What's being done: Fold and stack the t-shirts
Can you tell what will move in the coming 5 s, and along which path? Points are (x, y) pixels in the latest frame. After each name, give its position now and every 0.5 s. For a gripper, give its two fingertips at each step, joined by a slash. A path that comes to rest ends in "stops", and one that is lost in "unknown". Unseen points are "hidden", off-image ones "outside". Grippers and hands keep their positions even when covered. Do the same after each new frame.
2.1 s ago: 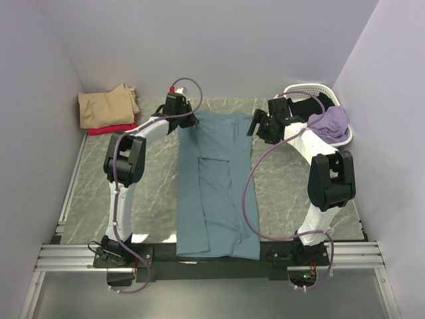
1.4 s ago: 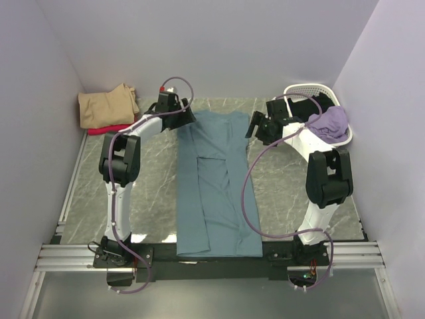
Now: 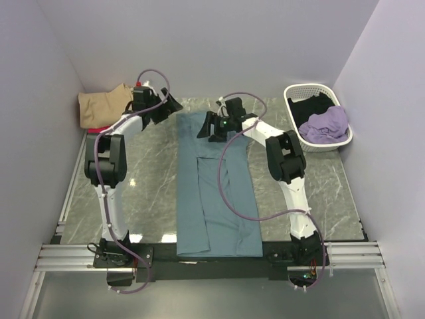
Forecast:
robot's left gripper: (168, 117)/(182, 107) (182, 120)/(192, 111) (184, 109)/(193, 100) (181, 119)/(191, 110) (173, 105)/(186, 98) (174, 116)/(187, 108) (181, 118)/(193, 110) (190, 119)/(203, 112) (186, 119)/(200, 112) (175, 109)/(191, 102) (172, 179)/(191, 172)
robot's right gripper: (198, 136)/(208, 140) (213, 115)/(226, 117) (215, 123)/(227, 125) (214, 125)/(227, 126) (214, 125)/(226, 127) (214, 125)/(227, 127) (215, 126)/(228, 128) (217, 126)/(229, 128) (221, 131)/(235, 133) (239, 133)/(255, 136) (254, 185)/(270, 189)

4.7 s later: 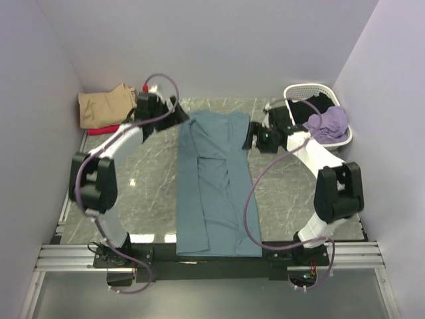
blue-grey t-shirt: (216, 185) (216, 185) (216, 185) (216, 185) (216, 185) (216, 185) (216, 183) (216, 179) (215, 178) (215, 181) (214, 172)
robot's left gripper: (172, 125)/(189, 118) (171, 188)/(190, 180) (168, 221)/(188, 212) (167, 241)/(188, 233) (175, 251)/(193, 246) (181, 249)/(184, 248) (190, 234)/(191, 234) (186, 224)/(186, 224) (185, 220)/(185, 220) (179, 224)/(179, 224) (179, 200)/(179, 200)
robot's right gripper: (244, 148)/(260, 151) (254, 198)/(270, 203) (249, 221)/(265, 229) (253, 233)/(266, 242) (250, 236)/(259, 242) (255, 242)/(255, 242) (252, 225)/(252, 225) (244, 219)/(244, 219) (238, 223)/(238, 223) (245, 229)/(245, 229) (242, 206)/(242, 206)

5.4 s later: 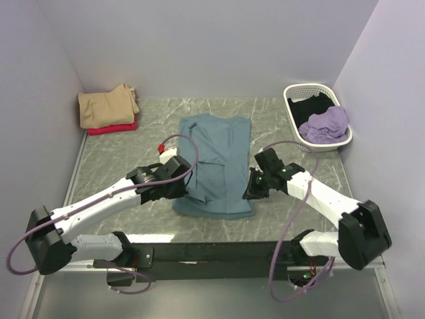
robot's left gripper: (183, 191)/(183, 191) (180, 176)/(180, 176) (181, 164)/(184, 164) (179, 144)/(180, 144) (183, 157)/(186, 156) (183, 165)/(185, 165) (183, 166)/(185, 166) (183, 168)/(184, 167) (181, 163)/(181, 163) (178, 161)/(191, 161) (187, 160)/(191, 159)
robot's right gripper: (244, 197)/(244, 197) (240, 177)/(240, 177) (242, 171)/(245, 172) (241, 144)/(247, 146) (244, 167)/(253, 169) (244, 183)/(253, 186) (242, 183)/(248, 185) (239, 171)/(239, 171) (237, 153)/(237, 153) (242, 154)/(251, 157) (242, 145)/(252, 148)

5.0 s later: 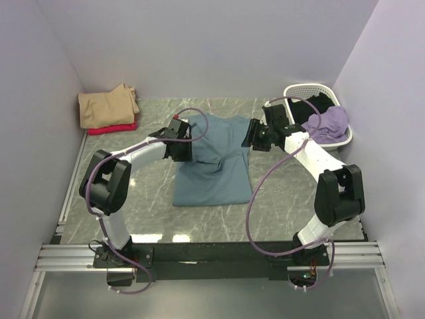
robot's left gripper: (186, 160)/(192, 160) (186, 159)/(186, 159) (185, 149)/(185, 149) (181, 152)/(181, 152) (181, 152)/(181, 152) (181, 152)/(181, 152) (181, 152)/(181, 152) (170, 154)/(189, 153) (161, 159)/(182, 155) (161, 191)/(180, 185) (168, 198)/(185, 193)
robot's right gripper: (242, 145)/(252, 148) (242, 146)/(252, 149) (238, 152)/(248, 154) (234, 165)/(243, 168) (234, 156)/(243, 158) (238, 155)/(240, 156) (246, 153)/(246, 153) (247, 153)/(256, 155) (252, 161)/(265, 164) (248, 190)/(259, 194) (244, 191)/(255, 196)

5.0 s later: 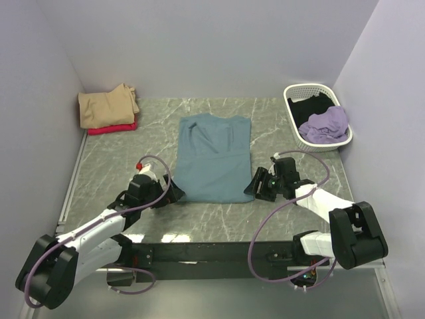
blue-grey t-shirt: (214, 160) (214, 161) (214, 161) (216, 167) (218, 175) (218, 175) (218, 169) (217, 163) (219, 156) (223, 153) (223, 153)
robot's left gripper: (167, 198)/(184, 193) (176, 199)/(186, 195) (180, 200)/(181, 200) (180, 201)/(180, 201) (183, 215)/(183, 215) (182, 194)/(182, 194) (185, 175)/(185, 175) (189, 147)/(189, 147) (186, 136)/(191, 134) (184, 122)/(199, 119) (199, 127)/(211, 125)
robot's right gripper: (245, 191)/(255, 196) (242, 191)/(251, 195) (245, 196)/(246, 196) (250, 199)/(250, 199) (254, 212)/(254, 212) (259, 195)/(259, 195) (253, 170)/(253, 170) (248, 148)/(248, 148) (250, 137)/(252, 138) (260, 121)/(275, 129) (240, 131)/(253, 136)

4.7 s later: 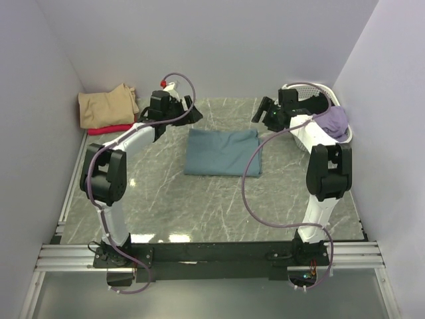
robot's left gripper: (188, 119)/(202, 116) (206, 138)/(215, 135) (205, 129)/(214, 126) (201, 130)/(210, 127) (196, 117)/(207, 116) (193, 132)/(204, 130) (193, 132)/(204, 130) (193, 132)/(204, 130) (190, 133)/(202, 131) (177, 157)/(193, 152) (178, 158)/(193, 153)
robot's right gripper: (252, 121)/(267, 128) (236, 136)/(248, 141) (242, 132)/(256, 138) (251, 134)/(265, 141) (253, 130)/(269, 137) (249, 140)/(264, 147) (246, 140)/(261, 146) (244, 144)/(244, 144) (246, 136)/(258, 141) (254, 131)/(267, 136) (253, 137)/(266, 141)

